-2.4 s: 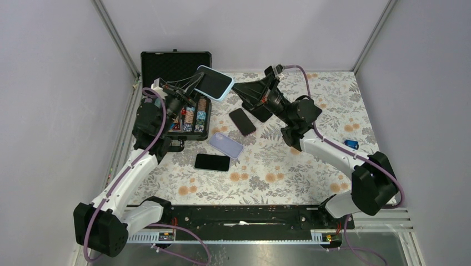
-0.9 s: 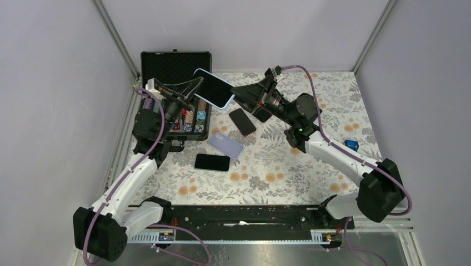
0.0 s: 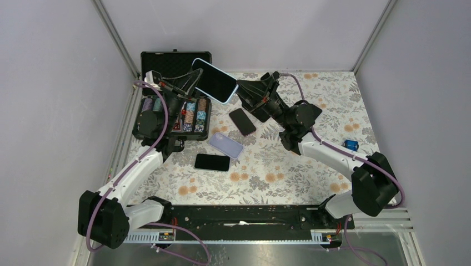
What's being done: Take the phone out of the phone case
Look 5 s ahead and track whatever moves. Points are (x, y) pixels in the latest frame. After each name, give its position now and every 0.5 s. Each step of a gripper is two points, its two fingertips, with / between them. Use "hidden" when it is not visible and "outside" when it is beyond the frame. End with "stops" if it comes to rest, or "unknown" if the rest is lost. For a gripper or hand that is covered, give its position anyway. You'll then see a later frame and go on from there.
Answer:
black smartphone: (215, 81) (216, 82) (215, 84) (216, 84) (217, 84) (214, 81) (209, 79) (195, 80) (205, 80) stops
light blue phone case: (215, 81) (216, 82) (215, 84) (216, 84) (217, 84) (214, 81) (209, 79) (196, 80) (205, 80) stops
robot's left gripper: (204, 69)/(203, 69) (204, 69)/(202, 68) (202, 70)/(200, 69) (204, 71)/(202, 70) (205, 71)/(204, 70) (205, 70)/(203, 69) (200, 63)/(198, 62) (187, 60)/(185, 59) (202, 61)/(201, 60) stops
robot's right gripper: (237, 81)/(233, 85) (237, 84)/(234, 87) (244, 83)/(238, 92) (241, 83)/(237, 87) (238, 84)/(235, 89) (235, 84)/(234, 86) (228, 86)/(227, 87) (228, 117)/(231, 120) (218, 120)/(221, 114) (210, 108)/(213, 103) (210, 106)/(214, 100)

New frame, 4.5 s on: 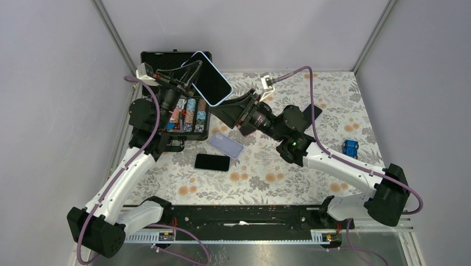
black smartphone: (208, 79) (208, 80) (210, 82) (213, 87) (213, 87) (213, 87) (211, 86) stops
light blue phone case: (208, 79) (208, 80) (210, 82) (213, 87) (213, 87) (213, 87) stops
robot's left gripper: (202, 62)/(201, 61) (202, 62)/(201, 61) (202, 64)/(201, 63) (209, 71)/(208, 70) (209, 73)/(208, 71) (208, 71)/(207, 69) stops
robot's right gripper: (210, 107)/(213, 103) (210, 106)/(213, 100) (210, 105)/(211, 103) (213, 113)/(215, 110) (218, 113)/(220, 112) (216, 123)/(222, 116) (226, 106)/(232, 100) (219, 107)/(223, 99) (221, 102)/(224, 100) (230, 101)/(231, 102) (227, 96)/(231, 103)

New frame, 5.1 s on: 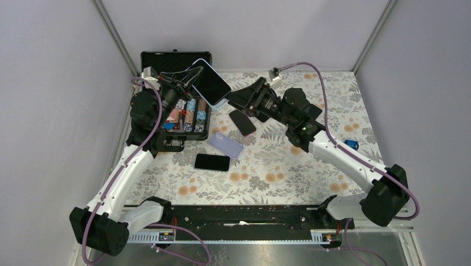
black smartphone: (210, 82) (212, 83) (211, 86) (214, 94) (223, 108) (227, 116) (229, 119) (229, 118) (228, 116) (224, 111) (220, 109)
light blue phone case: (210, 84) (212, 85) (211, 87) (214, 96) (224, 110) (228, 119) (229, 122) (231, 122) stops
robot's left gripper: (204, 69)/(203, 67) (208, 69)/(207, 67) (201, 84)/(202, 71) (186, 94)/(199, 89) (220, 107)/(233, 119) (224, 116)/(231, 126) (227, 117)/(233, 126) (228, 117)/(230, 120) (229, 114)/(231, 116) (225, 107)/(227, 109) (225, 108)/(226, 109)
robot's right gripper: (225, 95)/(228, 101) (217, 94)/(217, 95) (217, 94)/(217, 95) (220, 103)/(220, 104) (227, 116)/(227, 117) (230, 121)/(230, 122) (230, 122)/(231, 123) (233, 125)/(234, 126) (235, 121)/(235, 123) (235, 122)/(235, 124) (234, 126)/(234, 127)

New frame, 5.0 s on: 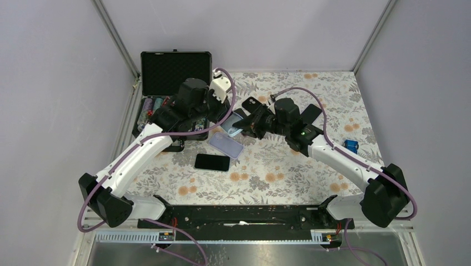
black smartphone: (221, 109) (213, 107) (222, 114) (236, 159) (248, 167) (254, 173) (258, 176) (260, 178) stops
light blue phone case: (233, 124) (252, 126) (271, 141) (269, 158) (273, 163) (270, 163) (270, 162) (272, 162) stops
robot's left gripper: (225, 108)/(226, 109) (216, 101)/(217, 102) (224, 111)/(225, 112) (240, 158)/(241, 159) (249, 163)/(250, 164) (253, 163)/(255, 165) (260, 170)/(263, 175) (266, 172)/(271, 181) (266, 173)/(272, 186) (267, 173)/(276, 189) (260, 179)/(271, 197)
robot's right gripper: (233, 125)/(234, 127) (256, 132)/(257, 133) (275, 147)/(277, 148) (272, 162)/(273, 163) (276, 165)/(288, 173) (292, 159)/(308, 170) (296, 155)/(311, 167) (299, 157)/(313, 170) stops

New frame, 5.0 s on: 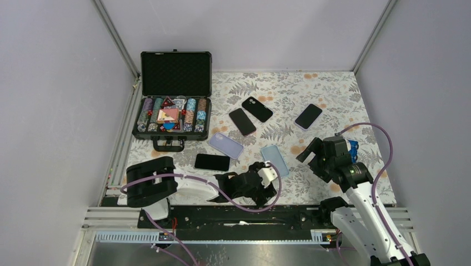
phone with pale lilac case: (308, 116) (308, 116) (308, 116) (308, 116) (308, 116) (308, 116) (308, 117) (293, 130) (288, 133) stops
robot's left gripper: (260, 180)/(271, 198) (247, 161)/(262, 178) (225, 125)/(244, 135) (217, 126)/(236, 134) (215, 125)/(234, 133) (210, 125)/(229, 131) (208, 124)/(227, 129) (205, 128)/(225, 133) stops
robot's right gripper: (298, 157)/(314, 171) (299, 147)/(318, 159) (294, 119)/(313, 127) (297, 123)/(311, 129) (299, 112)/(314, 122) (321, 94)/(321, 95) (317, 107)/(318, 107) (307, 128)/(307, 128) (304, 116)/(322, 125) (285, 123)/(300, 135) (284, 127)/(293, 142)

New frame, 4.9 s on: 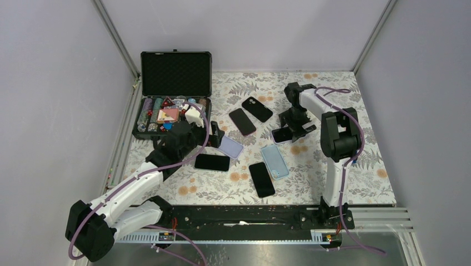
phone with pale lilac case: (288, 133) (288, 133) (288, 133) (282, 128) (276, 121) (271, 124) (270, 124) (267, 113) (265, 95) (263, 79) (262, 77)
robot's left gripper: (204, 126)/(223, 131) (203, 125)/(223, 130) (203, 124)/(222, 129) (205, 125)/(225, 130) (233, 128)/(248, 132) (261, 130)/(272, 133) (264, 133)/(264, 133) (260, 117)/(261, 116) (260, 94)/(260, 93) (258, 89)/(258, 88) (257, 90)/(257, 88)
robot's right gripper: (283, 127)/(294, 142) (282, 128)/(290, 143) (283, 129)/(289, 141) (278, 121)/(286, 134) (270, 114)/(279, 126) (262, 122)/(270, 134) (262, 122)/(271, 136) (265, 105)/(273, 115) (269, 95)/(271, 100) (264, 90)/(265, 91) (258, 94)/(258, 95)

